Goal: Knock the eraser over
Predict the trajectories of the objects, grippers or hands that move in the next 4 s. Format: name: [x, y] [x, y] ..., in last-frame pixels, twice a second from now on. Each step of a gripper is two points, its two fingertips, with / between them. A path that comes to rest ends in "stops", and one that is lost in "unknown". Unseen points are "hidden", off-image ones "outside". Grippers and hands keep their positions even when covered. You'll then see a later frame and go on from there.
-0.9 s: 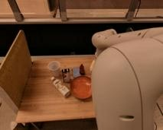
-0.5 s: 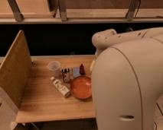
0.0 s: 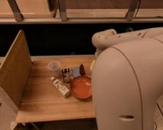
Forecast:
robot's right gripper: [93, 72]/[110, 67] [93, 72]/[110, 67] [93, 72]/[110, 67] [87, 75]/[94, 73] [83, 79]/[87, 78] [77, 79]/[81, 77] [67, 84]/[70, 83] [62, 78]/[65, 76] [62, 72]/[64, 69]

